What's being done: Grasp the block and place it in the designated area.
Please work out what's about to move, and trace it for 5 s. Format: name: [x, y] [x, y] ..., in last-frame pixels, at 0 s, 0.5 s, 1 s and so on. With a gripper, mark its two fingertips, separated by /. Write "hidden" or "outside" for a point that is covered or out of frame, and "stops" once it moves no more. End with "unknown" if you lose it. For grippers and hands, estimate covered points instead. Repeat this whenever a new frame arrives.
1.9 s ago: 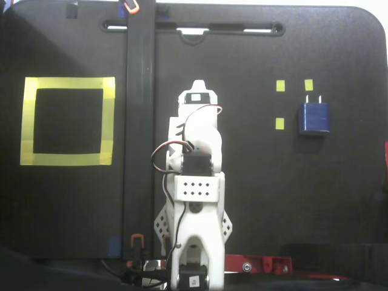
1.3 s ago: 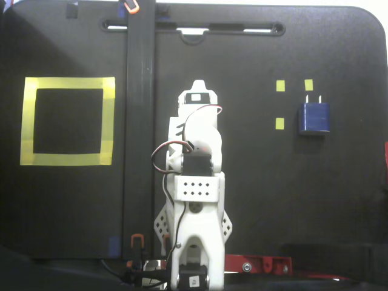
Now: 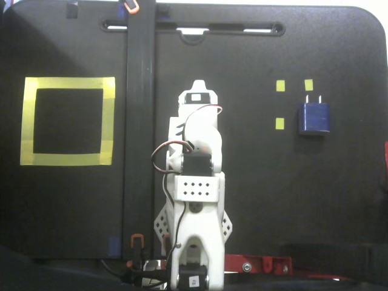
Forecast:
white robot gripper: [199, 81]/[199, 85] [199, 81]/[199, 85] [210, 82]/[210, 86] [252, 99]/[251, 102] [286, 116]/[283, 119] [288, 119]/[285, 122] [297, 111]/[295, 113] [310, 99]/[308, 101] [316, 97]/[314, 99] [314, 96]/[314, 99] [312, 96]/[313, 99]

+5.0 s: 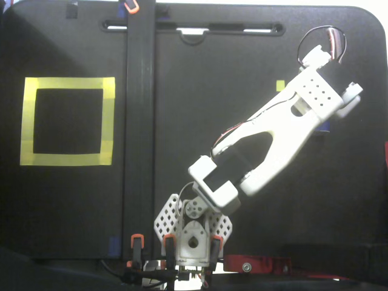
white robot gripper: [312, 96]/[313, 99] [307, 96]/[312, 98] [301, 96]/[313, 99] [289, 100]/[318, 102] [282, 105]/[322, 106] [284, 112]/[327, 112] [288, 117]/[330, 117] [290, 119]/[330, 118] [294, 119]/[329, 119] [298, 119]/[329, 119] [299, 118]/[329, 118]

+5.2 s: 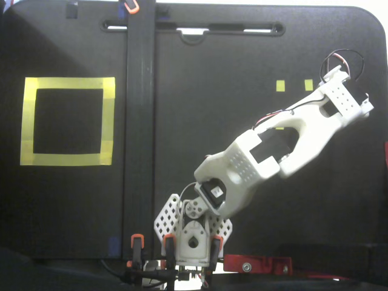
blue USB wall charger: hidden hidden hidden hidden hidden hidden [201, 62] [150, 69] [98, 90] [78, 105] [76, 106]
white robot gripper: [300, 118]/[329, 118] [300, 114]/[329, 114] [300, 110]/[330, 110] [299, 105]/[330, 105] [290, 95]/[321, 97] [247, 69]/[278, 80] [197, 55]/[226, 74] [140, 57]/[160, 82] [84, 88]/[113, 94] [63, 105]/[93, 105] [61, 107]/[91, 107]

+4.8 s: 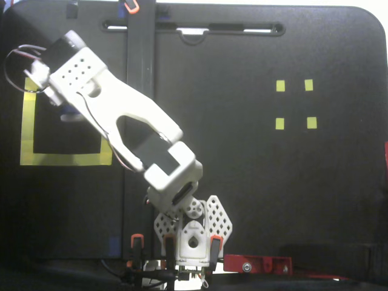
blue USB wall charger: [76, 104] [75, 109] [74, 115] [73, 119] stops
white robot gripper: [62, 104]/[92, 104] [61, 110]/[90, 110] [60, 116]/[89, 116] [57, 120]/[88, 120] [48, 120]/[89, 118] [37, 122]/[89, 118] [32, 119]/[88, 115] [28, 116]/[85, 109] [60, 110]/[85, 107] [77, 108]/[85, 107] [82, 104]/[86, 105]

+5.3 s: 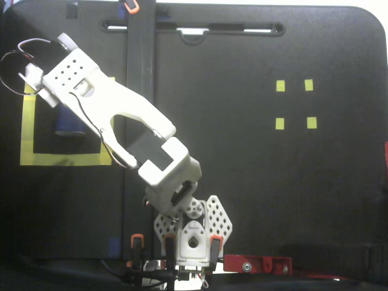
white robot gripper: [83, 102]/[87, 104] [89, 95]/[92, 98] [127, 69]/[129, 72] [201, 45]/[201, 48] [209, 34]/[209, 38] [212, 15]/[212, 19] [214, 25]/[213, 29] [211, 46]/[210, 49] [205, 65]/[205, 69] [201, 81]/[201, 85] [201, 81]/[201, 85]

